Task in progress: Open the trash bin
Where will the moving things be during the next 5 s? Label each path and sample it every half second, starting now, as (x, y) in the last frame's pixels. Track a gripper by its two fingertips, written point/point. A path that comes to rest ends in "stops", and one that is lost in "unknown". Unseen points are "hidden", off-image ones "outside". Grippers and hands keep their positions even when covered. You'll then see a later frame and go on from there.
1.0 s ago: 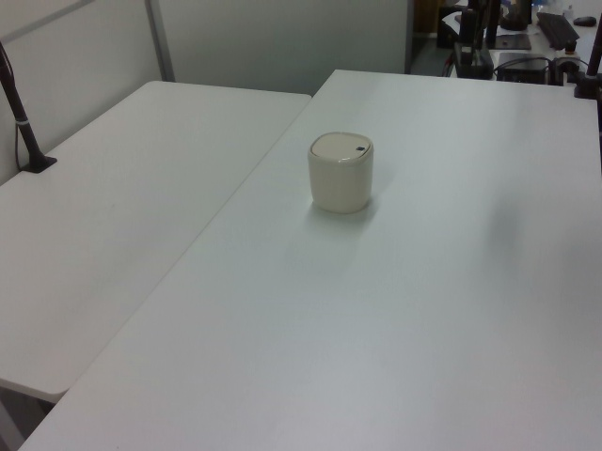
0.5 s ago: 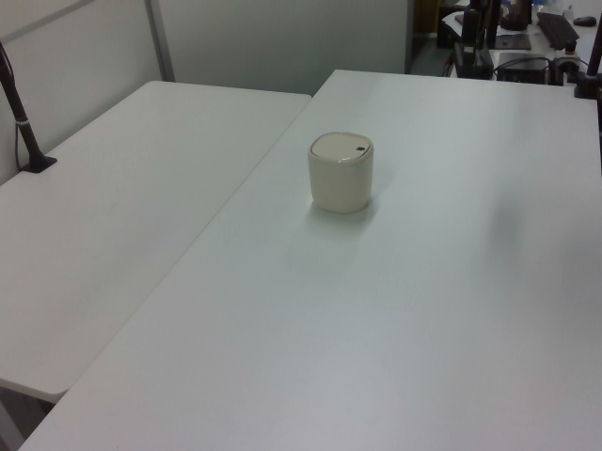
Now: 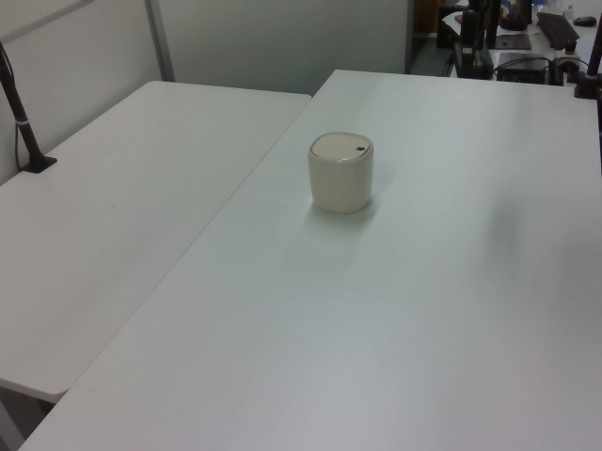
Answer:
gripper: (477, 51)/(467, 65) (475, 55)/(464, 70) (473, 60)/(464, 73) (469, 70)/(465, 77) (421, 91)/(419, 94) (375, 99)/(373, 101) (350, 144)/(348, 147) (348, 146)/(346, 149) (366, 111)/(362, 116) (432, 76)/(421, 90) (453, 68)/(443, 83)

